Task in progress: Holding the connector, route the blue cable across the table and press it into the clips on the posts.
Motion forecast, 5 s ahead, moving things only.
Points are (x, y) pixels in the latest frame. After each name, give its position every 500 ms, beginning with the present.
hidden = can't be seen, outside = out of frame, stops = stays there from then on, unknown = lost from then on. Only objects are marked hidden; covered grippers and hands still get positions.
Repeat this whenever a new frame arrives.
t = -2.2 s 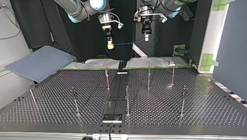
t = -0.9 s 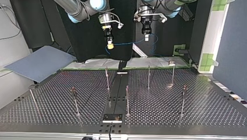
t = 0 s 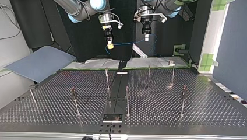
yellow connector: (111, 46) (111, 46) (111, 46) (111, 46) (111, 46) (111, 46) (111, 44) (110, 41) (113, 45) (119, 50) (125, 54)
blue cable: (141, 42) (141, 42) (141, 42) (141, 42) (141, 42) (141, 42) (141, 41) (141, 40) (144, 42) (148, 46) (152, 50)
robot's left gripper: (146, 40) (146, 40) (146, 40) (146, 40) (145, 40) (145, 40) (148, 39) (149, 39) (153, 39) (161, 44) (170, 46)
robot's right gripper: (111, 46) (111, 46) (111, 46) (111, 46) (111, 46) (111, 46) (111, 43) (110, 40) (113, 44) (118, 54) (126, 57)

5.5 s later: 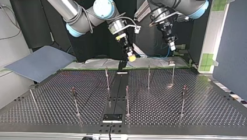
yellow connector: (132, 58) (136, 65) (136, 71) (135, 76) (136, 78) (138, 80) (140, 82) (140, 82) stops
blue cable: (156, 55) (160, 61) (164, 67) (166, 69) (168, 72) (170, 75) (171, 77) (170, 75) (170, 76) (170, 78) (171, 79)
robot's left gripper: (172, 49) (178, 56) (184, 66) (188, 73) (193, 80) (200, 88) (201, 91) (199, 86) (195, 86) (201, 94) (199, 102)
robot's right gripper: (133, 58) (137, 64) (137, 70) (135, 75) (135, 76) (137, 78) (141, 80) stops

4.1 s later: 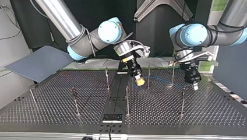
yellow connector: (140, 82) (140, 83) (139, 84) (133, 87) (136, 87) (137, 90) (137, 93) (137, 93) (138, 93) (140, 93) (141, 92)
blue cable: (170, 77) (170, 78) (171, 79) (170, 80) (172, 82) (174, 83) (175, 84) (176, 84) (175, 84) (174, 83) (172, 83)
robot's left gripper: (196, 89) (203, 95) (199, 103) (198, 102) (203, 104) (206, 108) (208, 105) (209, 103) (210, 99) (200, 96) (198, 95)
robot's right gripper: (141, 80) (140, 81) (140, 82) (134, 84) (136, 85) (137, 88) (138, 89) (137, 91) (138, 92) (141, 91) (142, 90)

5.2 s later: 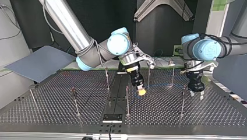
robot's left gripper: (197, 97) (197, 96) (201, 92) (197, 100) (195, 101) (196, 99) (199, 95) (191, 83) (187, 75) (185, 78) (177, 79)

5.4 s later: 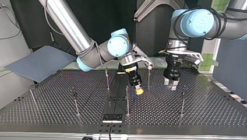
yellow connector: (140, 91) (138, 92) (136, 92) (136, 92) (137, 91) (137, 90) (136, 87) (135, 85) (134, 80) (132, 73) (130, 70)
blue cable: (171, 85) (170, 85) (170, 85) (170, 86) (170, 86) (171, 85) (171, 82) (172, 80) (171, 75) (170, 70) (169, 69)
robot's left gripper: (169, 86) (163, 83) (174, 91) (173, 97) (169, 100) (169, 98) (170, 91) (169, 81) (165, 72) (161, 61) (159, 64)
robot's right gripper: (139, 89) (138, 89) (136, 90) (136, 90) (136, 89) (137, 89) (137, 88) (136, 84) (133, 77) (131, 69) (129, 68)

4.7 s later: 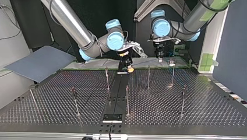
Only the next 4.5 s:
yellow connector: (131, 70) (129, 70) (127, 72) (123, 75) (120, 77) (120, 78) (119, 78) (119, 78) (118, 78) (116, 79)
blue cable: (170, 68) (169, 70) (169, 72) (167, 74) (165, 76) (166, 75) (166, 74) (166, 73) (165, 70) (164, 67)
robot's left gripper: (159, 61) (158, 66) (159, 70) (159, 74) (158, 78) (161, 80) (163, 74) (161, 71) (157, 63) (146, 60)
robot's right gripper: (130, 67) (129, 68) (127, 70) (122, 73) (121, 75) (120, 76) (120, 76) (119, 76) (119, 76) (116, 77)

